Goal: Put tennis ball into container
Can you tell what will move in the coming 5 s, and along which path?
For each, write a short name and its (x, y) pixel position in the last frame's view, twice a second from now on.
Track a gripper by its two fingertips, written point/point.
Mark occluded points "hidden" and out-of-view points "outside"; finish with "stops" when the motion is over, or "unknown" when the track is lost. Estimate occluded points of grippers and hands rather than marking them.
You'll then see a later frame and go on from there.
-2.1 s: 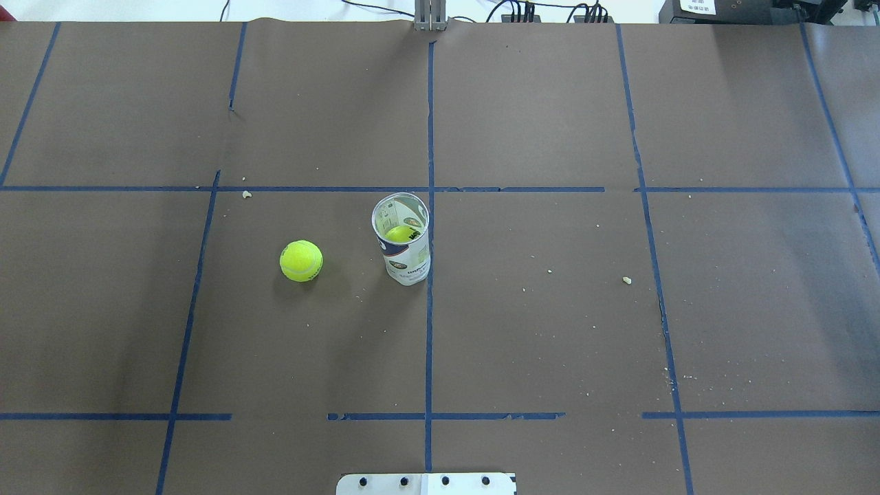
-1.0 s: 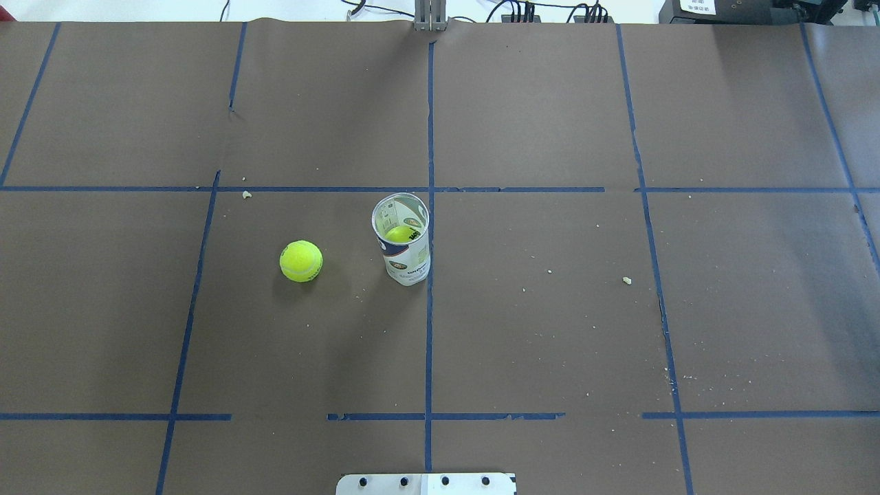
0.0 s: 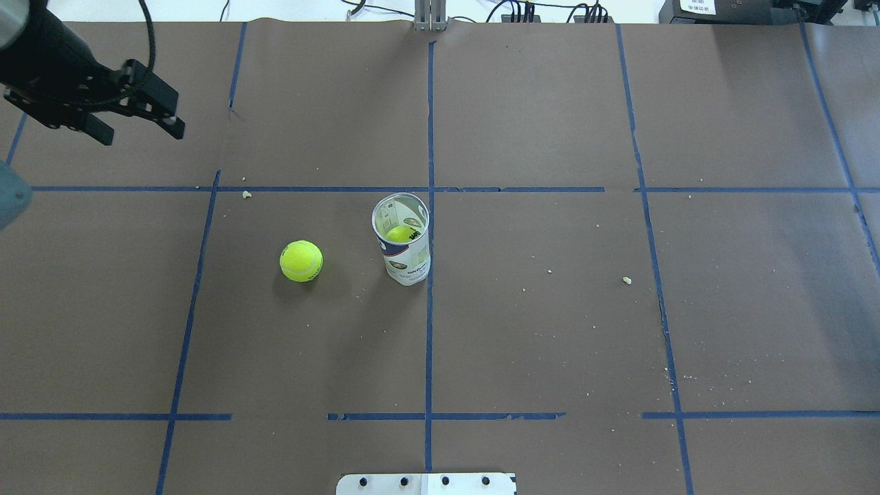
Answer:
yellow tennis ball: (301, 261) (301, 261) (301, 261) (301, 261) (301, 261) (301, 261) (301, 261) (300, 256) (275, 210) (275, 148) (342, 152)
robot's left gripper: (113, 139)/(179, 134) (196, 178)/(256, 181) (245, 218)/(300, 221) (260, 243)/(313, 245) (268, 253)/(319, 256) (272, 259)/(322, 262) (274, 257)/(324, 261) (286, 258)/(323, 260) (260, 209)/(298, 210) (227, 125)/(276, 126) (323, 156)/(371, 149)

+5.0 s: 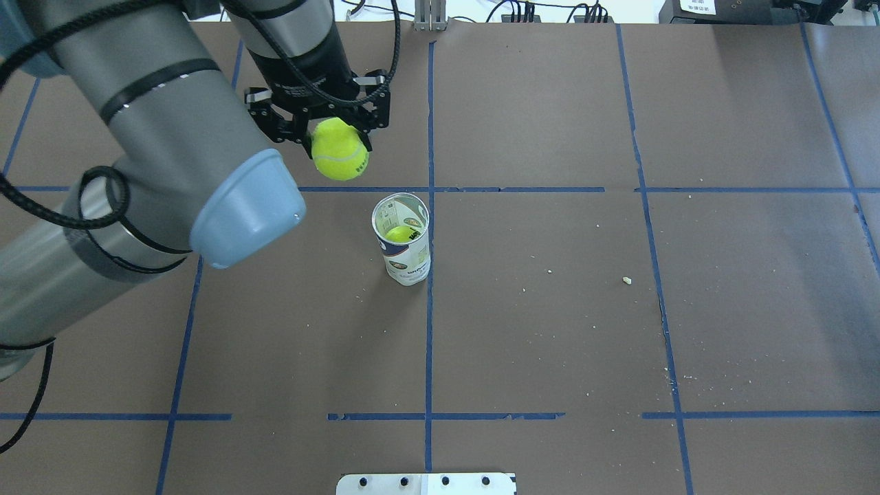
yellow tennis ball: (340, 150) (379, 180) (396, 198) (398, 210) (401, 222) stops
robot's left gripper: (316, 152)/(365, 146) (368, 186)/(413, 179) (375, 206)/(419, 200) (366, 210)/(421, 203) (354, 202)/(422, 193) (246, 128)/(313, 134) (75, 91)/(132, 108) outside outside outside outside

